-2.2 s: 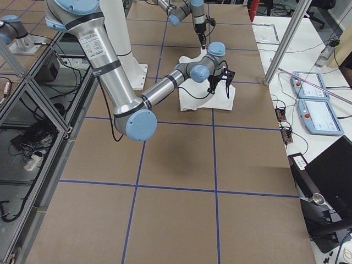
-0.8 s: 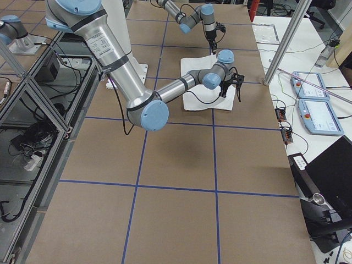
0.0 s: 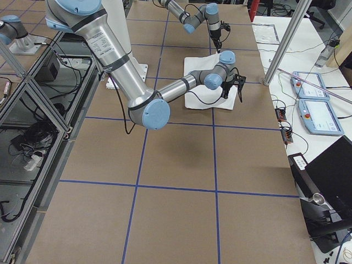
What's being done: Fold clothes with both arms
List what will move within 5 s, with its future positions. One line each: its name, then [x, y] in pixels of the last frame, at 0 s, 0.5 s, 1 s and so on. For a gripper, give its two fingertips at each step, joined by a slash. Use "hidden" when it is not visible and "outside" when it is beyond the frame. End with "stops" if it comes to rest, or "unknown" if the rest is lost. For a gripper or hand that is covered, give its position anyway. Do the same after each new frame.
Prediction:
robot's left gripper: [219, 53]/[219, 54] [221, 54]/[221, 54] [223, 53]/[223, 53] [225, 53]/[225, 54] stops
robot's right gripper: [226, 98]/[226, 98] [229, 97]/[229, 97] [232, 97]/[232, 97] [234, 98]/[234, 98] [233, 96]/[233, 96] [232, 95]/[231, 96] [232, 89]/[228, 98] [215, 91]/[210, 101] [200, 98]/[194, 108] [194, 100]/[188, 109] [193, 101]/[188, 110]

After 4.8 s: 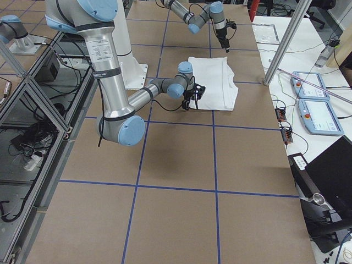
white shirt: [212, 84] [212, 84] [212, 85] [210, 88] [208, 90] [194, 96] [177, 103] [167, 106] [160, 107] stops
robot's left gripper: [223, 49]/[227, 53] [223, 49]/[227, 53] [223, 49]/[227, 53] [223, 49]/[228, 53] [223, 49]/[228, 53] [223, 49]/[228, 53] [223, 48]/[227, 52] [223, 48]/[227, 53] [223, 48]/[227, 53] [212, 53]/[215, 56] [189, 63]/[194, 66]
robot's right gripper: [193, 100]/[187, 110] [193, 102]/[189, 110] [192, 106]/[192, 107] [194, 103]/[194, 103] [189, 104]/[189, 104] [167, 107]/[166, 107] [143, 106]/[143, 106] [122, 102]/[122, 103] [135, 92]/[129, 97] [172, 78]/[165, 88] [184, 76]/[178, 88]

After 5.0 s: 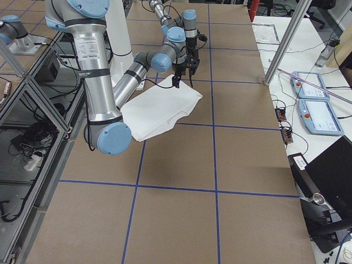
white shirt: [158, 107] [158, 107] [158, 107] [158, 107] [158, 107] [159, 107] [172, 98] [185, 90] [193, 88] [201, 85] [203, 84]
robot's left gripper: [191, 62]/[196, 65] [176, 70]/[181, 73] [170, 74]/[174, 77] [171, 75]/[174, 78] [171, 76]/[173, 78] [173, 77]/[173, 77] [187, 71]/[187, 71] [208, 62]/[208, 63] [225, 61]/[225, 61] [234, 67]/[234, 67] [236, 65]/[237, 68]

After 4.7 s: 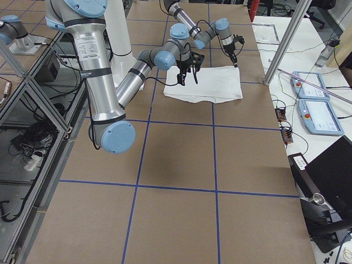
robot's left gripper: [235, 67]/[236, 67] [237, 63]/[238, 66] [237, 55]/[238, 60] [232, 50]/[232, 54] [231, 47]/[230, 50] stops
robot's right gripper: [189, 73]/[183, 85] [192, 76]/[186, 87] [198, 78]/[194, 88] [210, 81]/[208, 89] [226, 86]/[224, 94] [234, 86]/[234, 93] [238, 89]/[238, 97] [237, 91]/[238, 98] [236, 92]/[237, 99] [234, 94]/[236, 100] [233, 95]/[234, 101]

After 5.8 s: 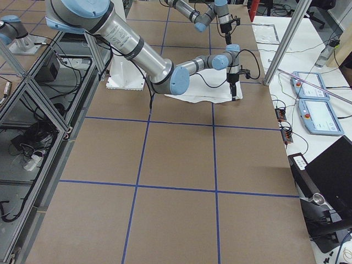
robot's right gripper: [232, 95]/[233, 101] [231, 95]/[233, 101] [230, 96]/[231, 102] [228, 98]/[229, 104] [228, 100]/[230, 106] [228, 102]/[231, 109] [227, 95]/[229, 101] [220, 94]/[221, 101] [215, 96]/[216, 102] [209, 95]/[210, 101] [206, 98]/[207, 104]

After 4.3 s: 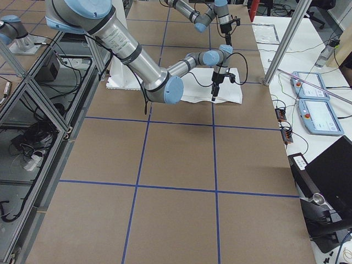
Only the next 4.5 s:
robot's right gripper: [212, 96]/[213, 102] [207, 97]/[208, 102] [205, 100]/[206, 105] [202, 99]/[204, 105] [200, 96]/[201, 102] [194, 93]/[195, 100] [189, 94]/[189, 100] [182, 97]/[182, 103] [177, 96]/[177, 103] [178, 86]/[179, 94]

